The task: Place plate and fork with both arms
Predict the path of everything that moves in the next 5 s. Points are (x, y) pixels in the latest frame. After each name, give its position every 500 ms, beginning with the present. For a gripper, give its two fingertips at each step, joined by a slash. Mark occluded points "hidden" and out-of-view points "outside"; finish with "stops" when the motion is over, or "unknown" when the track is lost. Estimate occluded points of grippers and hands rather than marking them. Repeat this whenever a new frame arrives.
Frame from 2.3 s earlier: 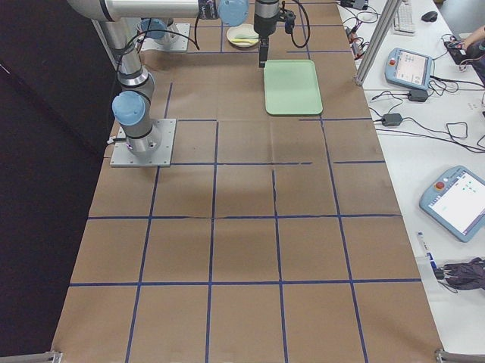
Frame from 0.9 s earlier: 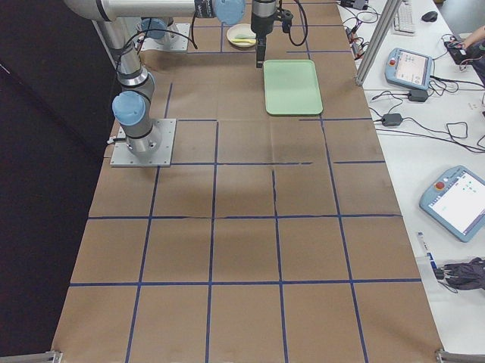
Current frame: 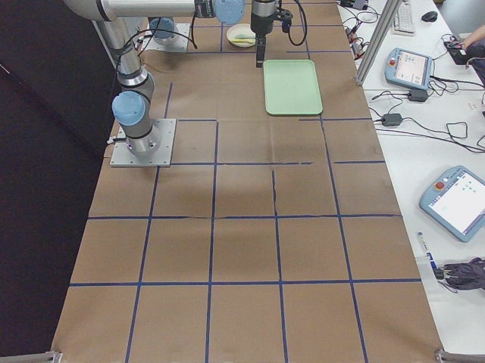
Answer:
white round plate: (244, 36) (244, 36) (244, 36) (244, 36) (244, 36) (244, 36) (250, 37) (256, 38) (267, 46) (284, 60) (294, 71)
yellow plastic fork: (245, 41) (245, 41) (245, 41) (245, 41) (245, 41) (245, 41) (250, 42) (257, 44) (268, 51) (285, 66) (295, 77)
pale green spoon: (247, 36) (247, 36) (247, 36) (247, 36) (247, 36) (247, 36) (253, 38) (259, 39) (270, 46) (286, 61) (296, 71)
robot's left gripper: outside outside/(249, 3) (253, 12)/(249, 16) (253, 19)/(249, 22) (251, 23)/(248, 26) (249, 27)/(249, 27) (251, 26)/(250, 26) (255, 24)/(255, 25) (266, 32)/(266, 32) (284, 46)/(284, 47) (295, 61)/(295, 61)

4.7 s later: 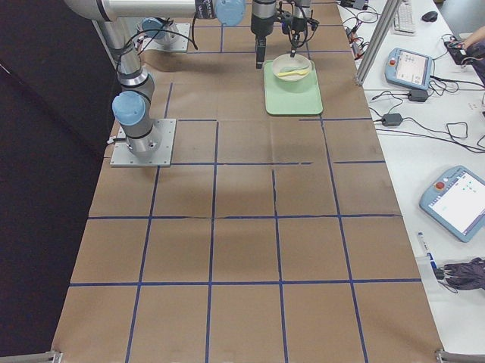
white round plate: (292, 67) (295, 73) (296, 76) stops
yellow plastic fork: (293, 73) (296, 80) (298, 82) stops
pale green spoon: (294, 68) (298, 74) (299, 77) stops
robot's left gripper: (290, 55)/(290, 55) (296, 65)/(296, 65) (295, 65)/(296, 67) (291, 43)/(291, 48) (270, 3)/(269, 9) outside outside outside stops
robot's right gripper: (259, 53)/(259, 68) (259, 54)/(259, 68) (259, 54)/(259, 68) (259, 54)/(259, 68) (263, 54)/(263, 68) (272, 56)/(273, 71) (288, 51)/(289, 65) (299, 51)/(301, 64) (300, 62)/(301, 74) (298, 72)/(299, 81) (296, 78)/(297, 84)

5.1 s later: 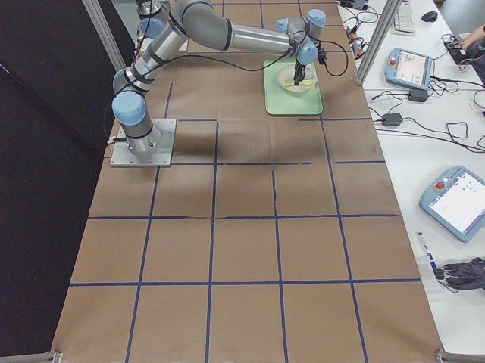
yellow plastic fork: (298, 84) (298, 84) (298, 84) (298, 84) (299, 84) (301, 78) (302, 77) (299, 84) (297, 92) (297, 99) (297, 105)
robot's right gripper: (295, 79)/(296, 85) (294, 81)/(294, 86) (293, 82)/(294, 87) (293, 83)/(293, 87) (293, 84)/(294, 87) (296, 80)/(296, 83) (295, 71)/(295, 73) (293, 75)/(293, 78) (292, 93)/(292, 96) (292, 102)/(292, 105) (292, 102)/(292, 106)

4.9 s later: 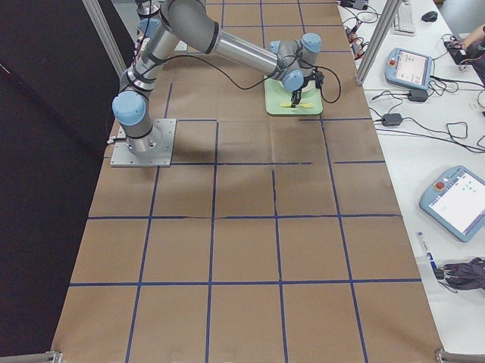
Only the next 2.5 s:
robot's right gripper: (292, 103)/(292, 106) (292, 92)/(292, 103) (281, 77)/(282, 91) (262, 60)/(262, 75) (256, 55)/(256, 70) (256, 54)/(256, 69)

